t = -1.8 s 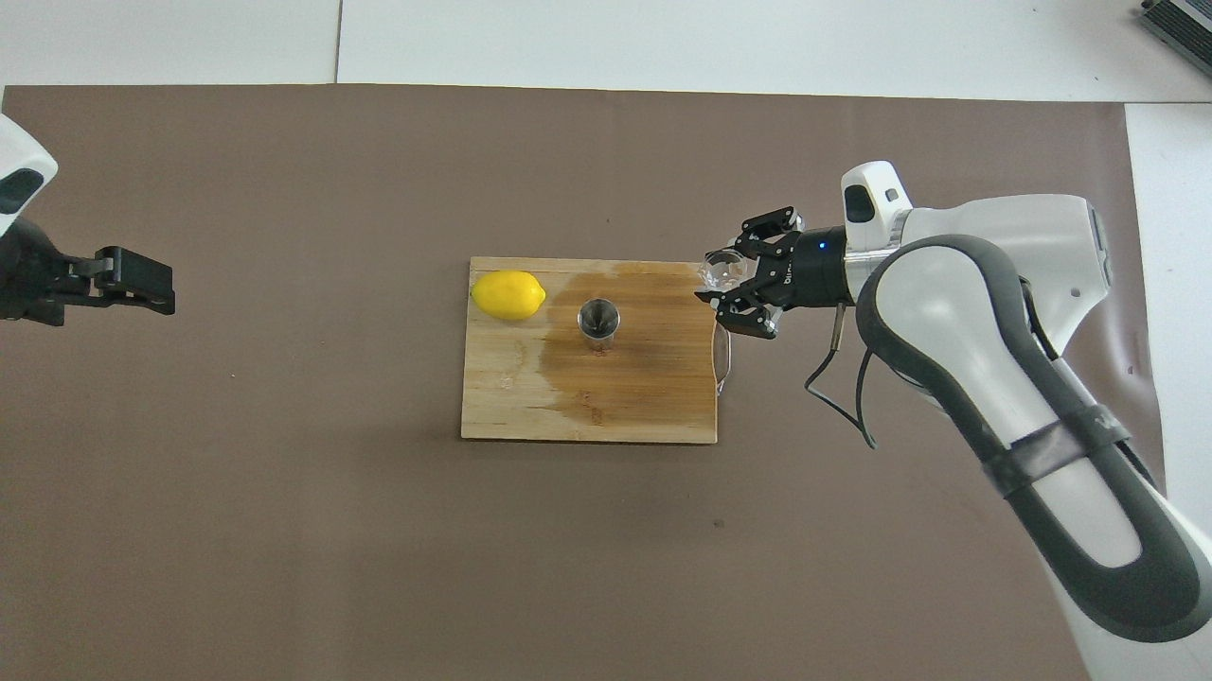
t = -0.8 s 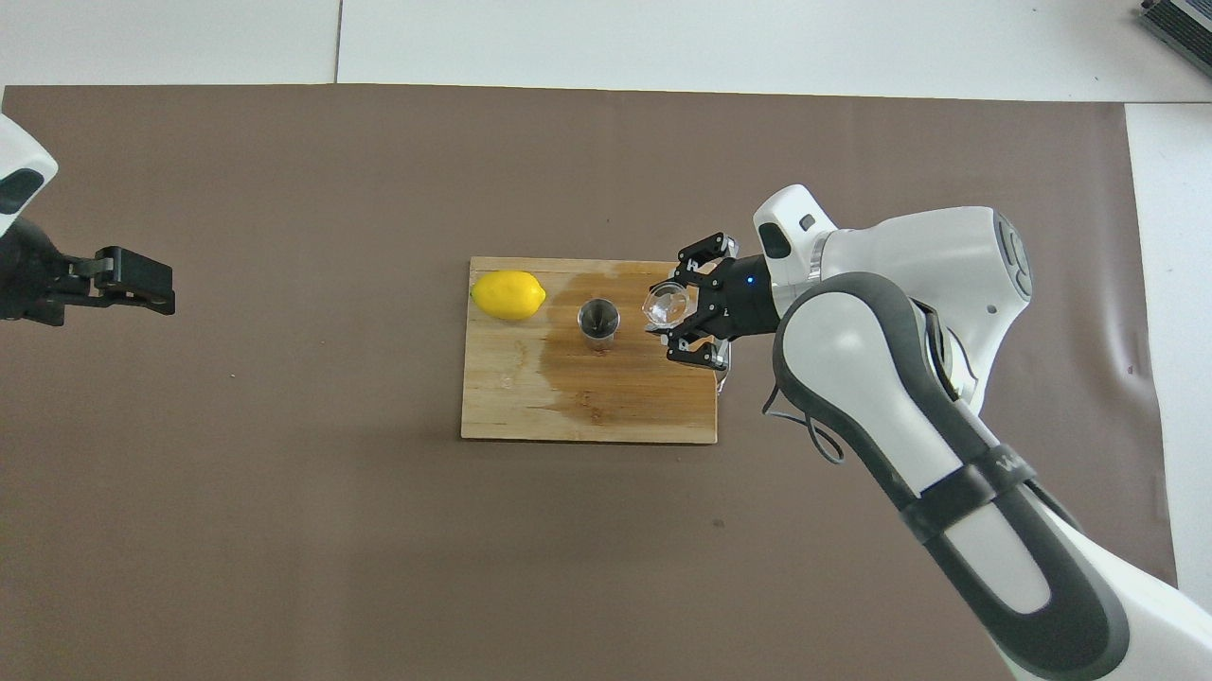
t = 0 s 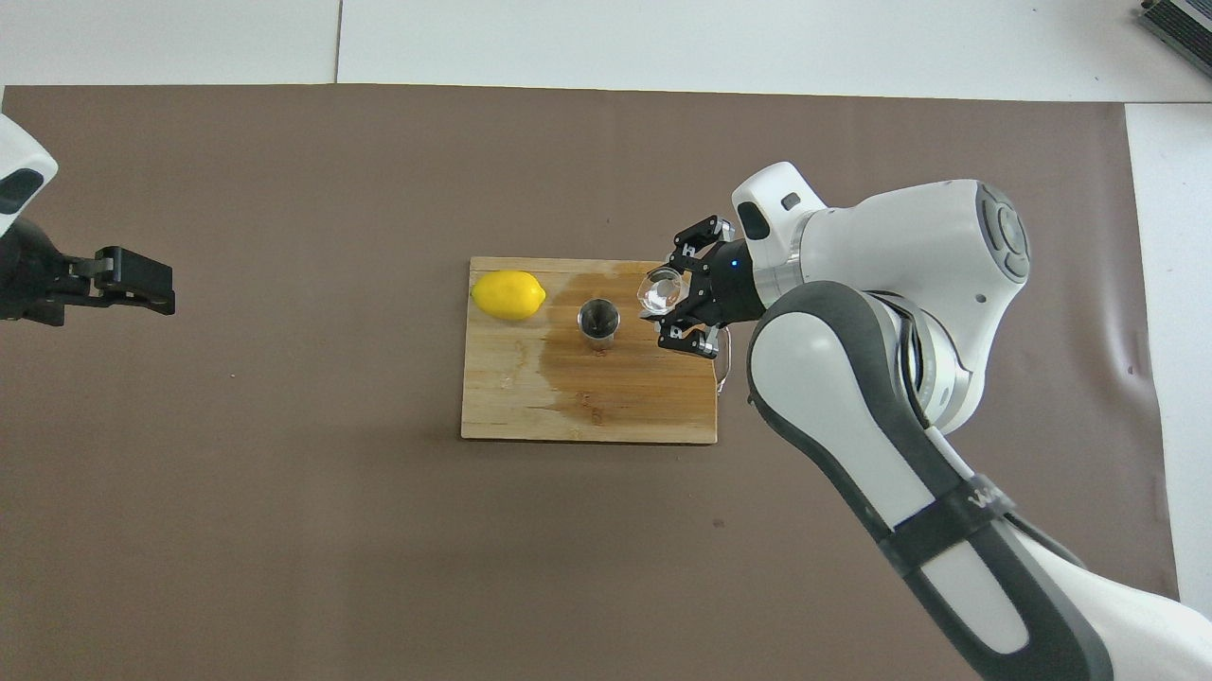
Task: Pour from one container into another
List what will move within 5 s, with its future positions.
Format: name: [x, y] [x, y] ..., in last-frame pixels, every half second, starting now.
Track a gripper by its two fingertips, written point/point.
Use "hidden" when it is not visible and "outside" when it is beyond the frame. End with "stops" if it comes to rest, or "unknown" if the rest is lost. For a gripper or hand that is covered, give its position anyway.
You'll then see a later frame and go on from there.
small clear glass: [661, 293] [647, 289] [639, 298] [633, 302] [628, 313] [628, 323] [627, 326] [622, 321] [616, 316] stops
robot's right gripper: [650, 279]/[644, 316] [634, 277]/[628, 314] [627, 289]/[622, 325] [637, 284]/[630, 321] [628, 299]/[622, 335] [628, 312]/[623, 348] [630, 319]/[627, 354] [625, 311]/[618, 346] [613, 304]/[604, 339] [619, 302]/[610, 336] [617, 291]/[607, 325]

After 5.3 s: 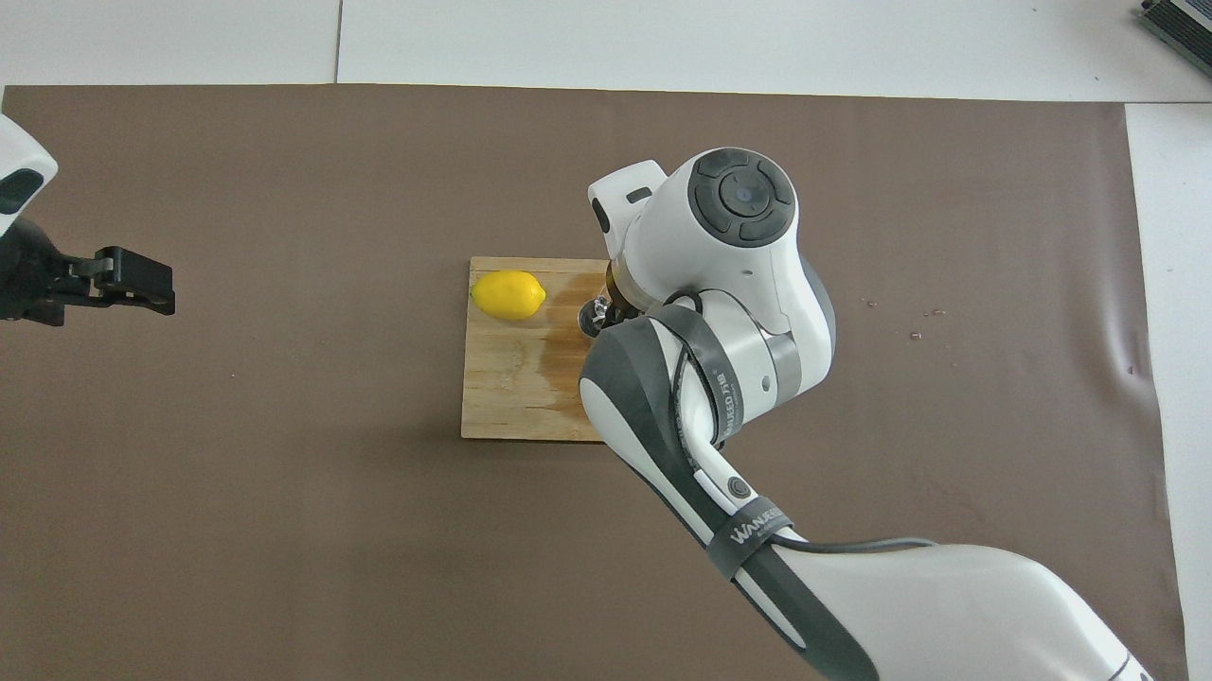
small clear glass: [612, 312] [612, 312] [612, 312] [612, 312] [612, 312] [612, 312] [612, 312] [605, 309] [634, 284] [774, 222] [942, 215]
robot's right gripper: [618, 287]/[608, 321] [617, 288]/[607, 322] [618, 292]/[608, 327] [615, 292]/[606, 327] [619, 290]/[610, 325] [619, 290]/[610, 325] [618, 291]/[609, 326] [611, 288]/[602, 323] [627, 260]/[617, 297] [761, 203]/[753, 241] [925, 198]/[913, 234]

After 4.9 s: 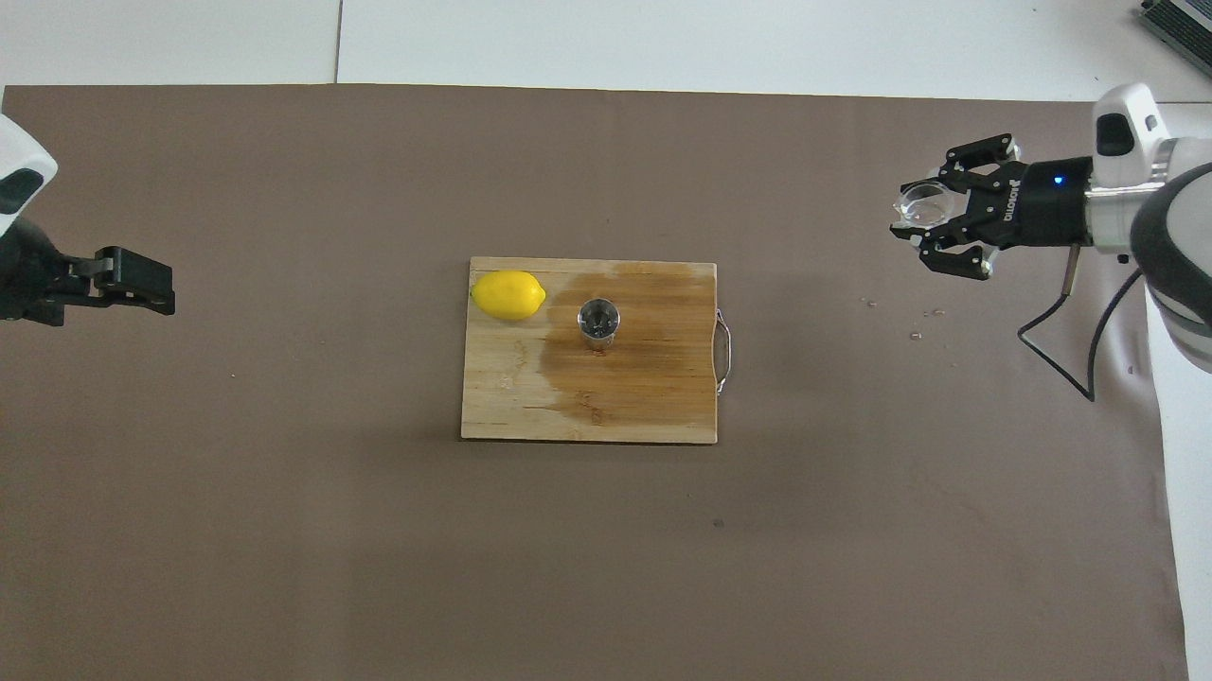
small clear glass: [922, 206] [977, 252] [971, 291] [954, 308] [955, 321] stops
robot's right gripper: [899, 193]/[888, 229] [957, 235]/[945, 269] [948, 270]/[938, 301] [929, 286]/[921, 316] [939, 296]/[929, 326] [937, 301]/[927, 331] [943, 291]/[927, 341] [978, 256]/[957, 322] [1053, 221]/[1019, 292] [1173, 201]/[1139, 290] outside/[1153, 297]

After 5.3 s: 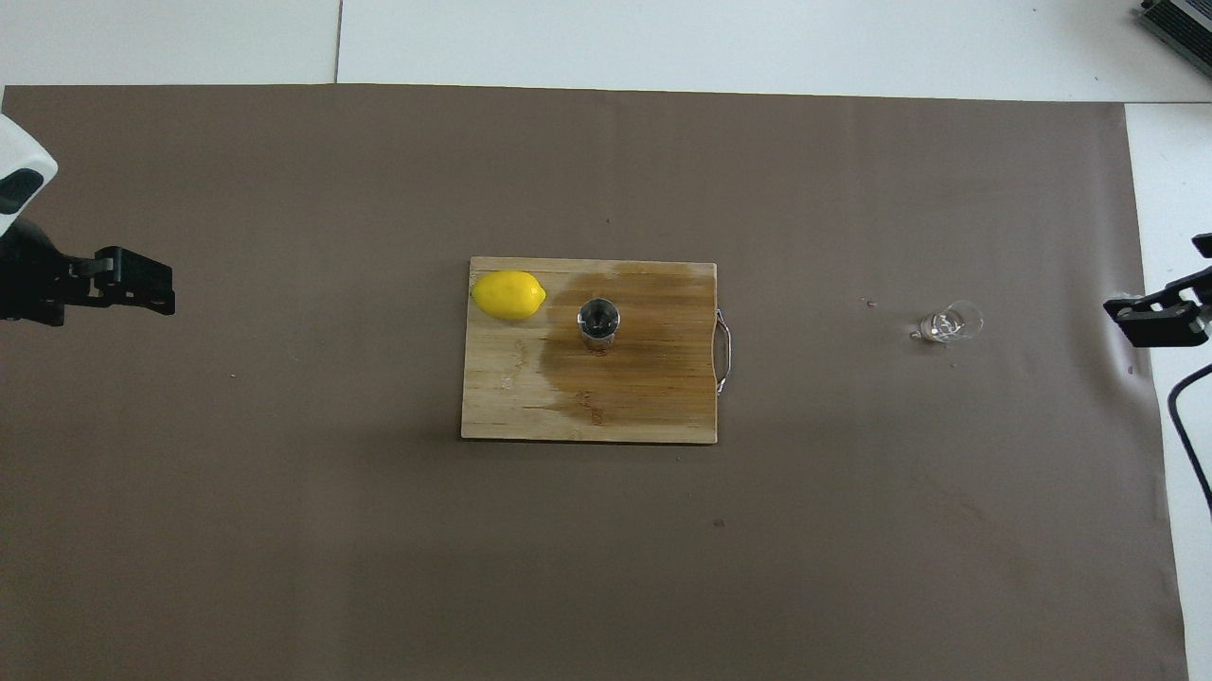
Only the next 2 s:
robot's right gripper: [1201, 247]/[1117, 307] [1196, 308]/[1096, 314] outside/[1121, 336] [1210, 355]/[1107, 352] outside/[1106, 328]

